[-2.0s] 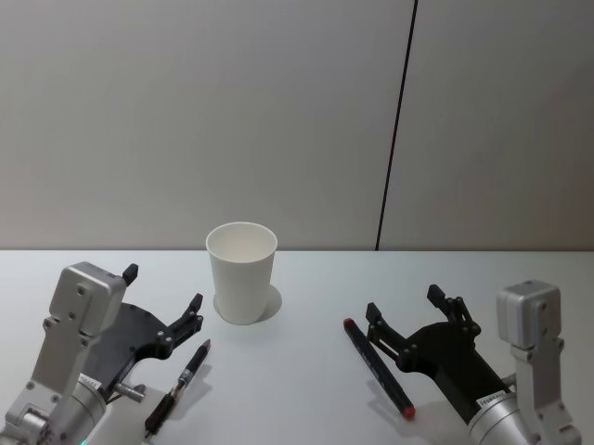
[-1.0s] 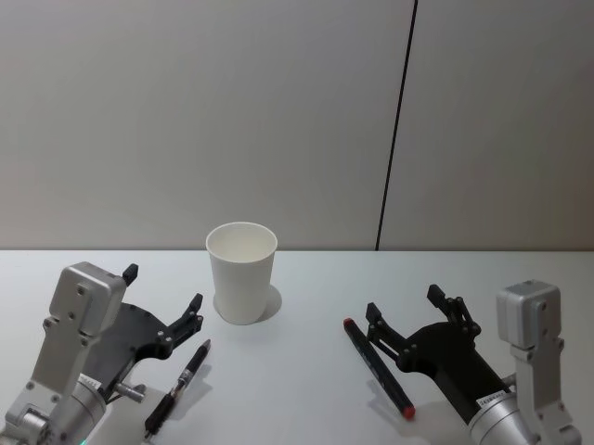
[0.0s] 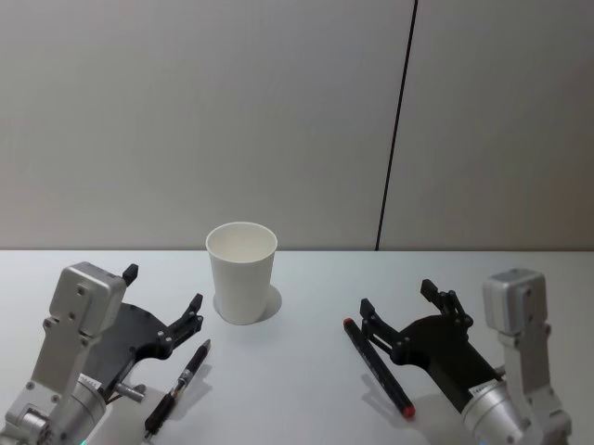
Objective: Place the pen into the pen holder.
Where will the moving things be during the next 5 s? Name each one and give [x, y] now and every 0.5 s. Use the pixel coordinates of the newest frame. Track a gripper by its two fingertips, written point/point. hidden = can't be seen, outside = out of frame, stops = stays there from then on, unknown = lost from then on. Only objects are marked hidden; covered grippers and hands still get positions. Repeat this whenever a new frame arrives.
robot's right gripper: [367, 301]/[426, 281] [360, 294]/[417, 275] [360, 309]/[414, 286] [357, 335]/[410, 307] [358, 339]/[412, 315] [354, 346]/[408, 326] [347, 351]/[401, 334] [341, 350]/[387, 335] [349, 348]/[373, 340] [354, 347]/[369, 342] [356, 347]/[367, 343]

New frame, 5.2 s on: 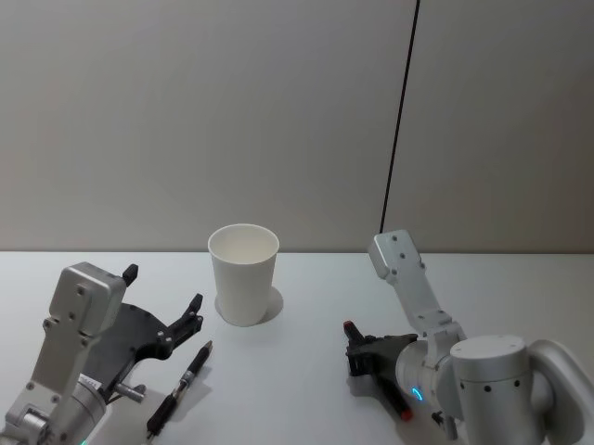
black marker with red ends: [378, 371] [368, 340] [357, 309] [342, 272] [326, 235] [295, 191] [260, 146] [247, 150] [262, 153] [277, 153] [258, 166]
robot's right gripper: [356, 347]/[367, 343] [349, 327]/[361, 323] [339, 271]/[351, 269] [336, 203]/[349, 202] [318, 192]/[331, 190] [274, 165]/[287, 164] [250, 107]/[264, 107] [237, 114]/[252, 112] [249, 115]/[263, 113] [270, 113]/[284, 112] [250, 127]/[264, 125]

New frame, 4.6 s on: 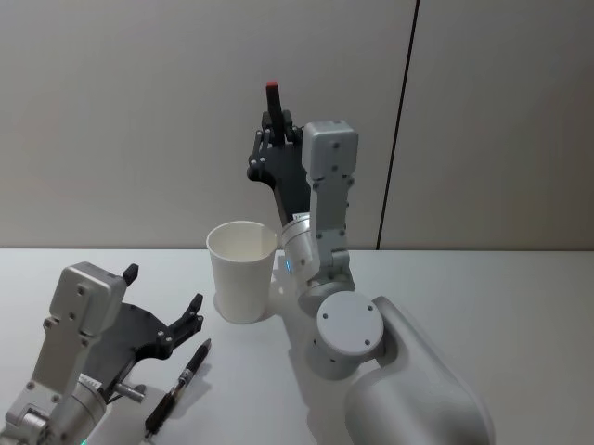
black marker with red ends: [280, 153] [252, 170] [246, 180] [240, 190] [239, 197] [239, 202] [236, 203] [237, 264] stops
robot's right gripper: [271, 114]/[285, 112] [241, 131]/[255, 128] [219, 144]/[232, 141] [224, 153]/[237, 150] [236, 162]/[249, 159] [226, 166]/[239, 163] [221, 166]/[236, 162] [206, 168]/[248, 158] [198, 168]/[259, 153] [220, 132]/[283, 122] [268, 122]/[331, 115]

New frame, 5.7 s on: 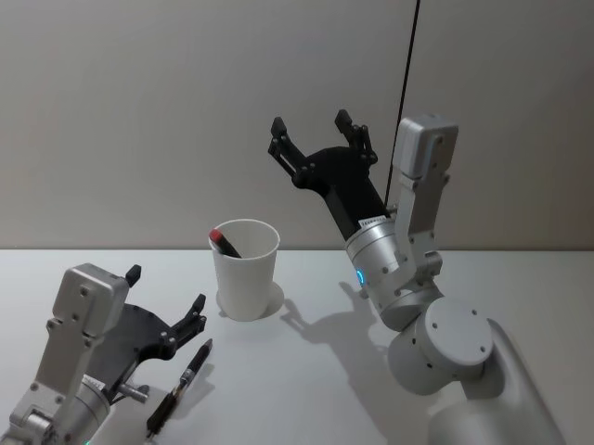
robot's left gripper: [133, 265]/[195, 295] [133, 265]/[195, 295] [133, 265]/[195, 295] [133, 265]/[195, 295] [133, 265]/[195, 295] [133, 265]/[195, 295] [140, 276]/[198, 307] [157, 303]/[210, 334] [157, 329]/[208, 360] [157, 349]/[207, 381] [158, 358]/[208, 391]
robot's right gripper: [277, 123]/[339, 116] [277, 124]/[339, 116] [309, 160]/[370, 152] [343, 208]/[403, 197] [364, 260]/[424, 245] [372, 303]/[432, 284] stops

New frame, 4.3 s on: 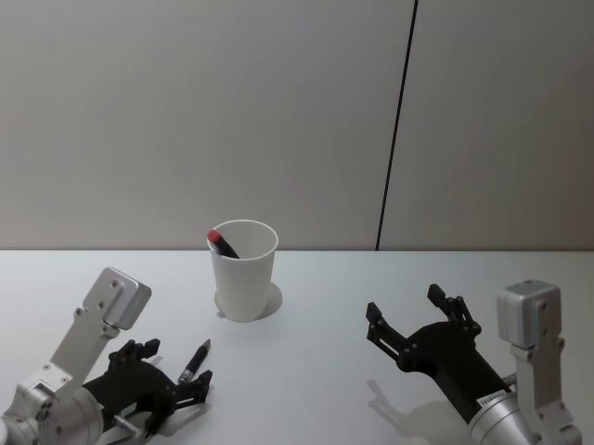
robot's left gripper: [156, 341]/[206, 372] [158, 356]/[208, 388] [163, 363]/[206, 390] [166, 365]/[203, 389] [169, 367]/[200, 388] [170, 370]/[198, 387] [173, 372]/[195, 386] [174, 373]/[192, 385] [176, 375]/[189, 383] stops

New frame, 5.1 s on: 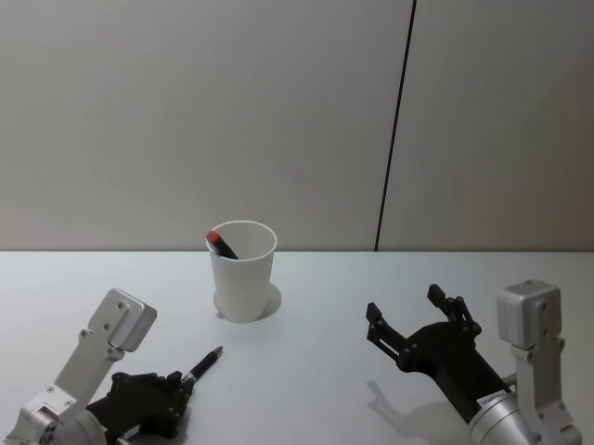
black ballpoint pen: [178, 389] [175, 364] [167, 331] [161, 301] [156, 282] [154, 277] [151, 273] stops
robot's left gripper: [178, 376]/[186, 382] [175, 353]/[184, 358] [168, 318]/[177, 324] [157, 283]/[166, 290] [151, 266]/[160, 274] [148, 261]/[157, 269] stops
robot's right gripper: [373, 305]/[433, 286] [373, 305]/[433, 286] [373, 305]/[433, 286] [372, 305]/[433, 287] [348, 303]/[405, 290] [317, 294]/[368, 291] [292, 282]/[343, 282] [244, 245]/[293, 250] [196, 224]/[245, 230] [158, 222]/[211, 224] [134, 228]/[191, 226]

